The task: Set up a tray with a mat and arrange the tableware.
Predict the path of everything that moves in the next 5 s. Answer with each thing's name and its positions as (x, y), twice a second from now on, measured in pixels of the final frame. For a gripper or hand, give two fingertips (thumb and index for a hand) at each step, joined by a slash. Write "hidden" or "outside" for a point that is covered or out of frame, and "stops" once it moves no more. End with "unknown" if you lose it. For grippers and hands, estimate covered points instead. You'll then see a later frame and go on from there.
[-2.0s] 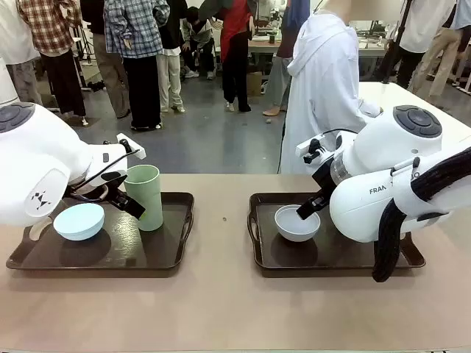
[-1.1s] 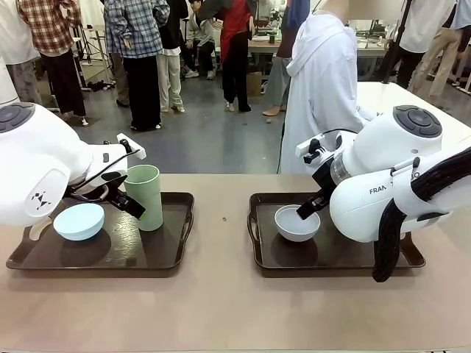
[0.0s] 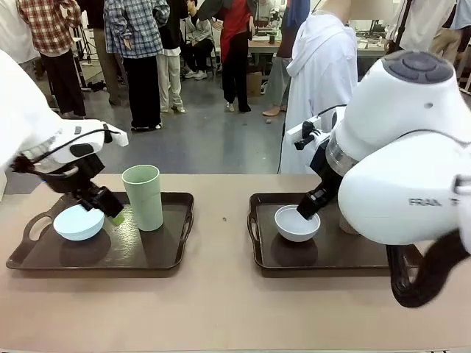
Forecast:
beige cloth mat: hidden hidden hidden (380, 118) (366, 122) (331, 125) (280, 132) (241, 136) (212, 135) (165, 132) (149, 138)
hand on the left: outside outside outside (387, 121)/(391, 129) (361, 115)/(364, 123) (321, 118)/(323, 125) (264, 120)/(263, 126) (226, 119)/(221, 122) (200, 118)/(193, 120) (154, 115)/(147, 118) (132, 123)/(126, 125)
hand on the right: outside outside outside (374, 105)/(380, 110) (363, 108)/(368, 110) (333, 111)/(338, 112) (293, 119)/(299, 122) (262, 129)/(266, 134) (231, 132)/(234, 138) (186, 128)/(189, 133) (173, 130)/(176, 136)
robot's left gripper: (121, 220)/(95, 206) (100, 234)/(72, 220) (99, 232)/(77, 220) (53, 201)/(55, 206) outside/(6, 193) outside stops
robot's right gripper: (334, 193)/(305, 214) (364, 221)/(327, 244) (363, 223)/(327, 238) (412, 212)/(382, 202) outside/(461, 176) outside outside stops

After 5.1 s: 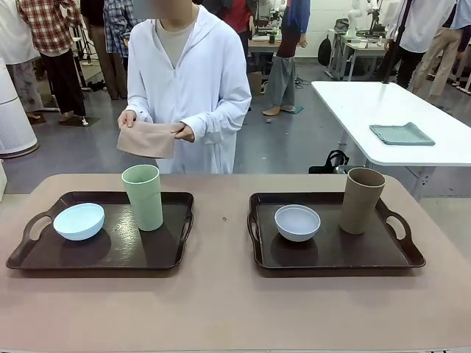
beige cloth mat: (148, 140) (138, 148) (125, 156) (116, 158) (121, 157) (128, 153) (124, 144) (118, 139) (141, 134) (145, 133) (148, 135)
hand on the left: (130, 125)/(123, 127) (118, 132)/(110, 134) (101, 140)/(93, 143) (92, 142)/(84, 145) (96, 141)/(88, 145) (104, 138)/(96, 139) (106, 123)/(97, 125) (116, 105)/(106, 109) (136, 103)/(130, 109) (141, 101)/(135, 107) (143, 102)/(140, 109)
hand on the right: (171, 131)/(175, 137) (168, 138)/(172, 143) (158, 145)/(162, 151) (152, 146)/(156, 152) (156, 146)/(161, 151) (162, 143)/(166, 148) (159, 138)/(162, 145) (146, 120)/(141, 128) (145, 104)/(142, 112) (146, 103)/(145, 110) (149, 104)/(150, 111)
robot's left gripper: outside outside outside outside outside outside outside outside (26, 180)/outside (35, 182)/outside (41, 180)/(2, 186)
robot's right gripper: outside outside outside outside outside outside outside (396, 152)/(374, 146) (319, 157)/(304, 167) (304, 158)/(290, 170) (297, 150)/(286, 167)

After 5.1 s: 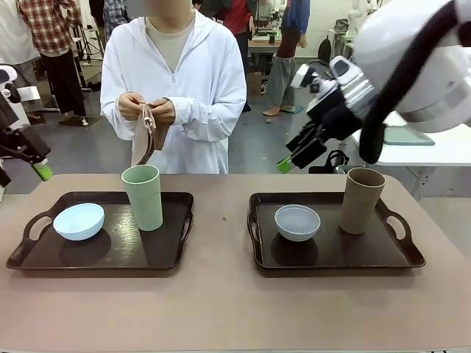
beige cloth mat: (149, 135) (150, 139) (152, 144) (153, 148) (151, 149) (145, 147) (136, 141) (126, 137) (119, 127) (128, 125) (140, 126)
hand on the left: (144, 102)/(141, 109) (144, 109)/(141, 116) (144, 115)/(142, 124) (144, 122)/(143, 131) (135, 123)/(132, 130) (114, 123)/(108, 126) (91, 118)/(82, 120) (85, 100)/(76, 102) (89, 77)/(79, 77) (104, 76)/(99, 78) (123, 82)/(123, 85)
hand on the right: (149, 104)/(151, 111) (149, 110)/(151, 117) (149, 117)/(152, 122) (149, 124)/(152, 128) (157, 125)/(162, 132) (173, 129)/(178, 136) outside outside outside outside (152, 101)/(150, 105)
robot's left gripper: (48, 178)/(9, 184) (56, 181)/(17, 187) (59, 191)/(18, 193) (64, 196)/(23, 197) (64, 195)/(23, 197) (64, 196)/(23, 198) (61, 199)/(21, 201) (63, 204)/(23, 206) (67, 209)/(29, 210) (72, 215)/(34, 215) (72, 219)/(36, 218)
robot's right gripper: (285, 150)/(276, 170) (220, 155)/(217, 175) (190, 173)/(189, 191) (175, 186)/(173, 203) (170, 183)/(167, 199) (166, 173)/(163, 189) (166, 178)/(162, 195) (161, 188)/(158, 205) (154, 197)/(152, 213) (144, 201)/(143, 217) (137, 208)/(137, 217)

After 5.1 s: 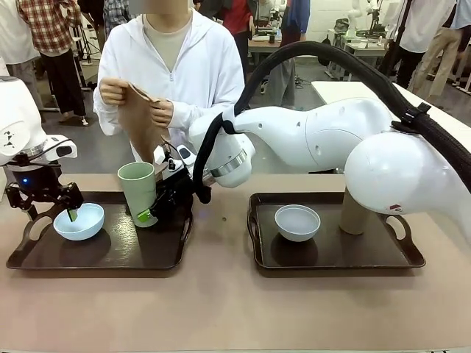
light blue bowl: (79, 221) (79, 221) (77, 221) (78, 218) (65, 198) (53, 179) (45, 167) stops
tall green cup: (140, 193) (139, 193) (139, 193) (139, 193) (134, 170) (128, 148) (125, 135) stops
beige cloth mat: (143, 126) (140, 132) (160, 140) (147, 146) (144, 143) (142, 140) (134, 137) (121, 133) (114, 165) (109, 206) (106, 231)
hand on the left: (127, 83)/(127, 87) (120, 94)/(124, 101) (133, 93)/(135, 101) (152, 98)/(141, 110) (132, 91)/(128, 104) (113, 84)/(115, 97) (85, 79)/(92, 92) (47, 77)/(52, 89) (30, 130)/(30, 141) (19, 197)/(13, 206) (36, 210)/(27, 218)
hand on the right: (152, 101)/(150, 105) (150, 97)/(147, 101) (157, 106)/(151, 112) (148, 107)/(143, 116) outside outside outside outside outside (177, 230)/(173, 246) (182, 214)/(185, 228)
robot's left gripper: (72, 219)/(36, 218) (61, 223)/(51, 223) (61, 222)/(52, 222) (58, 218)/(57, 218) (54, 205)/(52, 205) (25, 170)/(24, 170) (24, 167)/(22, 167) stops
robot's right gripper: (137, 211)/(136, 215) (138, 208)/(138, 216) (138, 207)/(138, 217) (138, 209)/(138, 215) (135, 188)/(133, 201) (136, 161)/(131, 178) (138, 153)/(131, 172) stops

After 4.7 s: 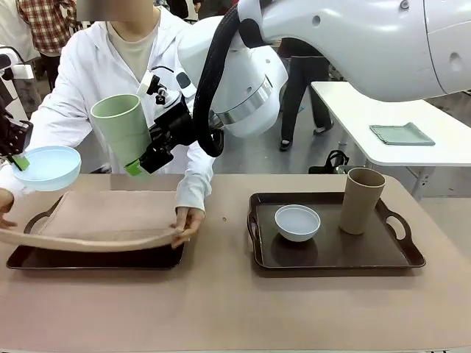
light blue bowl: (46, 168) (46, 168) (46, 168) (46, 168) (47, 169) (53, 178) (75, 195) (87, 208) (93, 214) (98, 218) (100, 218)
tall green cup: (126, 136) (126, 136) (126, 136) (126, 136) (127, 137) (132, 143) (141, 162) (143, 180) (148, 188) (153, 194) (155, 197)
beige cloth mat: (107, 222) (105, 237) stops
hand on the left: (15, 224)/(6, 232) (50, 200)/(42, 208) (76, 186)/(64, 193) (88, 179)/(82, 185) outside outside outside outside outside outside outside
hand on the right: (177, 230)/(173, 246) (186, 203)/(192, 216) (193, 188)/(201, 194) (205, 179)/(209, 187) (223, 171)/(225, 176) outside outside outside outside outside outside
robot's left gripper: (23, 167)/(22, 167) (23, 167)/(22, 167) (23, 167)/(22, 167) (23, 167)/(22, 167) (23, 167)/(22, 167) (30, 177)/(28, 177) (58, 200)/(57, 200) (68, 210)/(67, 210) (77, 215)/(76, 215) (80, 219)/(79, 219) (88, 219)/(75, 220)
robot's right gripper: (136, 152)/(129, 171) (136, 152)/(129, 171) (136, 152)/(129, 171) (136, 152)/(129, 171) (136, 152)/(129, 171) (139, 158)/(133, 176) (142, 174)/(138, 191) (144, 194)/(140, 211) (146, 201)/(143, 217) (153, 206)/(149, 220) (156, 206)/(152, 222)

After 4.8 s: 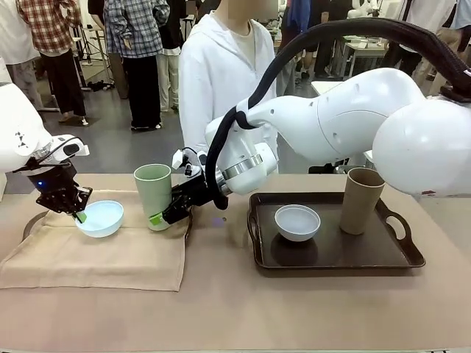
tall green cup: (155, 196) (155, 197) (160, 201) (164, 201) stops
teal cloth mat: hidden hidden (402, 135) (402, 135) (402, 135) (402, 135) (402, 135) (391, 133) (383, 133) (365, 134) hidden
hand on the left: outside outside (375, 162)/(378, 168) (397, 151)/(399, 155) (416, 142)/(419, 146) (418, 139)/(419, 146) (416, 137)/(417, 143) (402, 132)/(404, 141) (385, 130)/(385, 141) outside (305, 129)/(308, 137)
hand on the right: outside outside outside outside (408, 133)/(414, 135) (388, 123)/(392, 116) (397, 122)/(404, 121) (388, 121)/(395, 118) (383, 121)/(389, 120) (369, 126)/(374, 125) outside
robot's left gripper: (82, 220)/(81, 221) (90, 219)/(72, 221) (91, 217)/(68, 218) (96, 207)/(71, 206) (95, 213)/(70, 210) (100, 196)/(74, 190) (133, 181)/(105, 176) (135, 170)/(104, 164) (140, 173)/(110, 167) (140, 173)/(110, 167) (135, 167)/(106, 164)
robot's right gripper: (155, 207)/(152, 222) (157, 208)/(153, 224) (169, 208)/(163, 223) (199, 203)/(188, 216) (206, 201)/(191, 212) (246, 205)/(219, 212) (300, 198)/(258, 202) (312, 198)/(266, 201) (312, 198)/(266, 201) (312, 198)/(266, 201) (333, 192)/(287, 192)

